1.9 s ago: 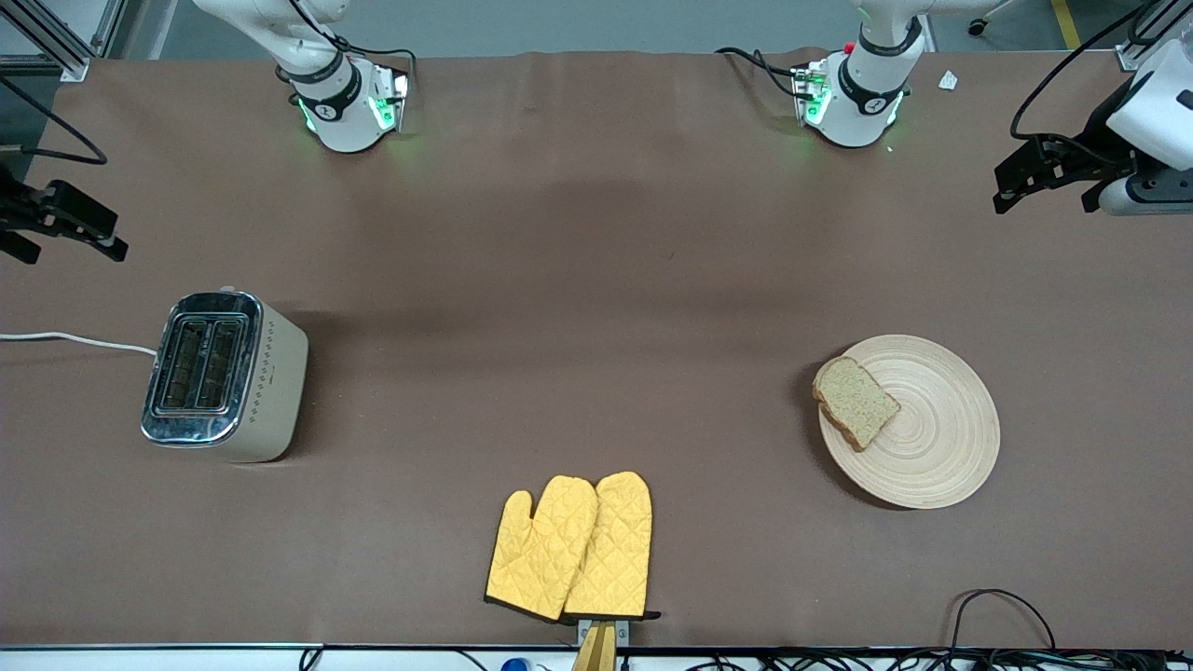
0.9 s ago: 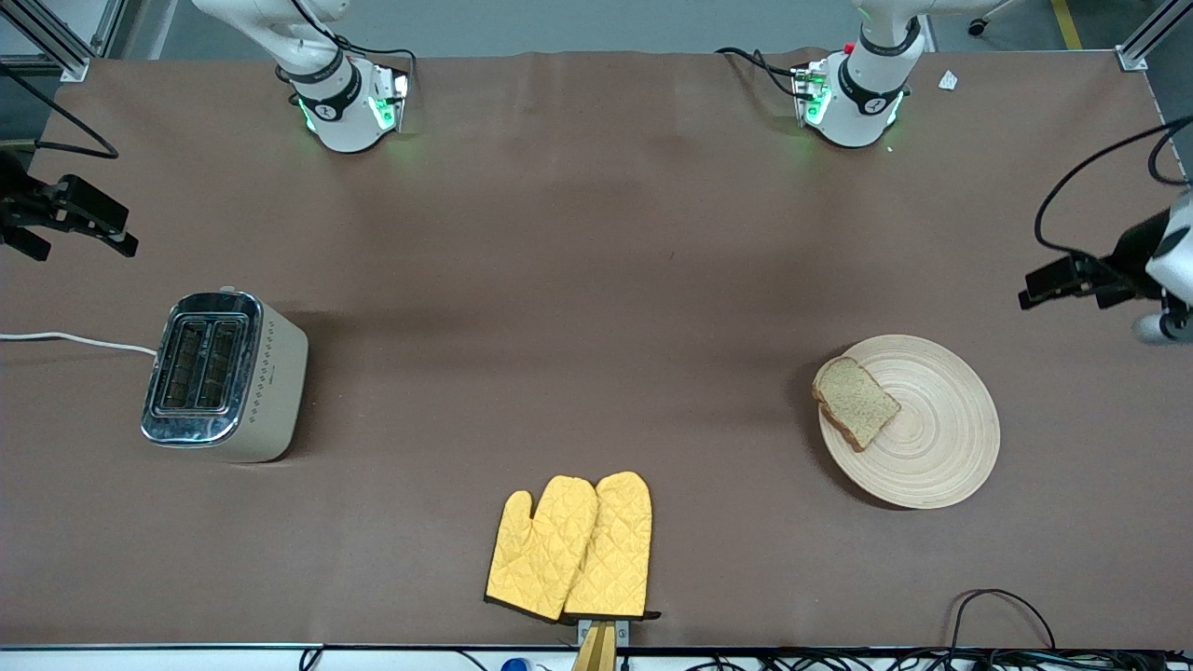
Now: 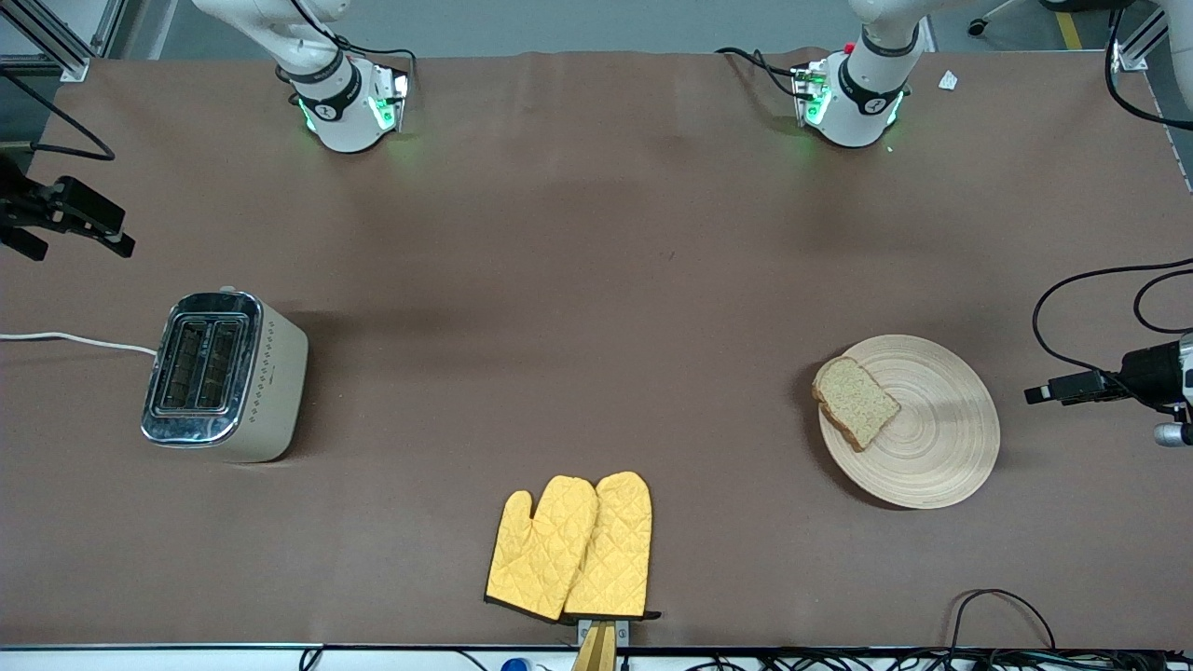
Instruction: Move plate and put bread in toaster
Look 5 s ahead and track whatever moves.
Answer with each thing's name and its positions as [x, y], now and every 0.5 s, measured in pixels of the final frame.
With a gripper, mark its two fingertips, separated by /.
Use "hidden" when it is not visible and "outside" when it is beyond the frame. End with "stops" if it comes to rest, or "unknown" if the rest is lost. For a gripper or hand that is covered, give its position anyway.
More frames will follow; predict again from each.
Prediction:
round wooden plate: [908, 421] [908, 421] [908, 421] [906, 421] [895, 420] [883, 419] [867, 416] [801, 403] [735, 389] [660, 382] [581, 377]
slice of bread: [854, 401] [854, 401] [854, 401] [852, 401] [840, 402] [828, 403] [811, 404] [743, 393] [675, 383] [602, 380] [527, 379]
robot's left gripper: [1029, 399]/[1060, 400] [1022, 420]/[1044, 420] [1011, 436]/[1031, 439] [989, 438]/[1001, 442] [984, 437]/[991, 440] [985, 433]/[987, 434] [953, 424]/[953, 425] [916, 412]/[917, 413] [830, 389]/[831, 389] [730, 384]/[731, 384] [633, 365]/[636, 365]
robot's right gripper: [48, 253]/[128, 250] [50, 254]/[129, 252] [50, 254]/[130, 252] [52, 256]/[131, 253] [51, 253]/[131, 250] [37, 240]/[119, 238] [28, 242]/[112, 240] stops

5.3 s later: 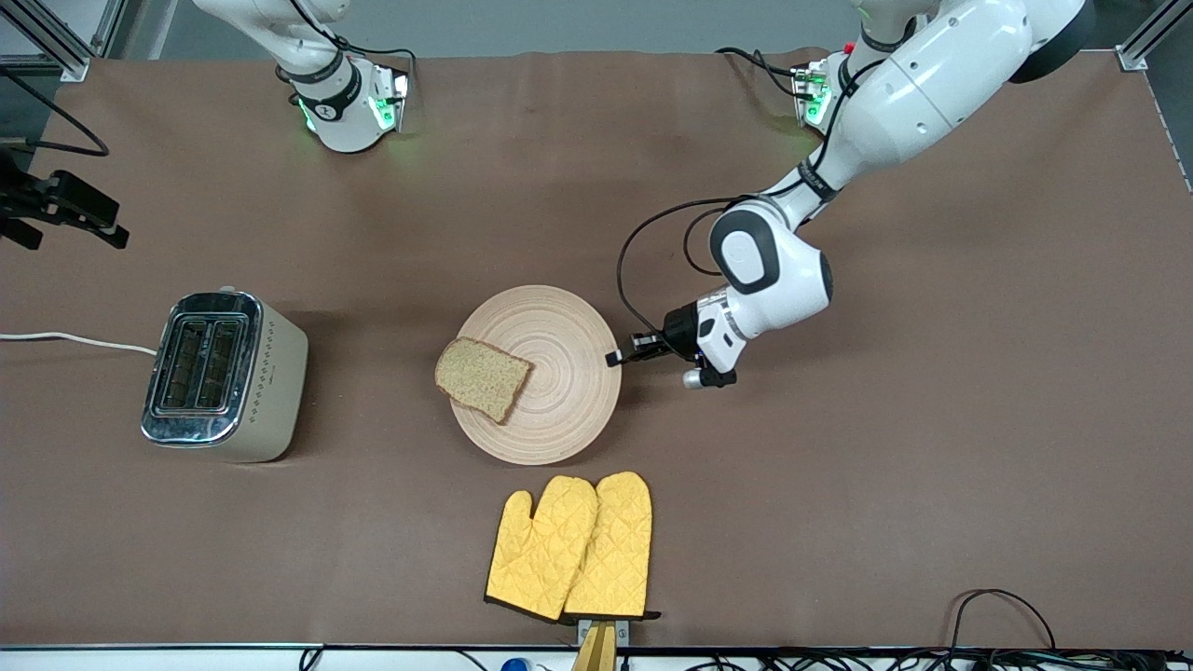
round wooden plate: [535, 375] [518, 375] stops
slice of bread: [483, 378] [467, 380] [460, 377] [466, 371] [466, 371] [466, 371] [467, 369] [468, 367] [468, 365] [363, 354] [258, 345]
robot's left gripper: [608, 360]/[611, 360] [582, 361]/[585, 361] [578, 360]/[583, 360] [602, 395]/[624, 392] [674, 452]/[700, 447] [776, 492]/[802, 491] [895, 503]/[927, 503] [940, 468]/[984, 463] [944, 365]/[1012, 362] [992, 237]/[1072, 235] [995, 178]/[1078, 176]
robot's right gripper: [44, 242]/[123, 242] [159, 278]/[222, 271] [293, 326]/[346, 331] [360, 354]/[404, 362] [394, 363]/[432, 373] [403, 363]/[432, 370] [419, 363]/[437, 368] [429, 364]/[432, 365] [430, 356]/[432, 356] [349, 345]/[352, 346] [204, 342]/[209, 342]

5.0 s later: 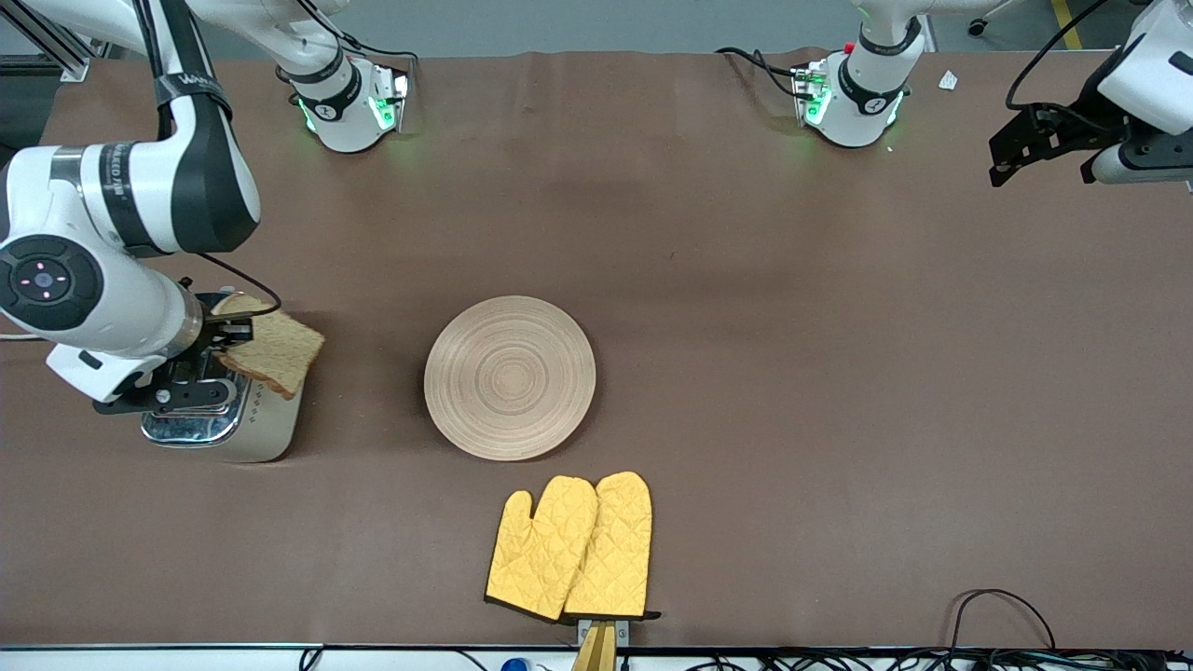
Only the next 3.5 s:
slice of bread: [268, 345] [222, 351] [199, 357] [205, 363] hidden [203, 371] stops
robot's right gripper: [214, 342]/[219, 342] [116, 340]/[121, 340] [121, 349]/[126, 349] [145, 354]/[150, 354] [141, 361]/[179, 360] [127, 349]/[207, 354] [80, 290]/[159, 294] [70, 247]/[147, 249]

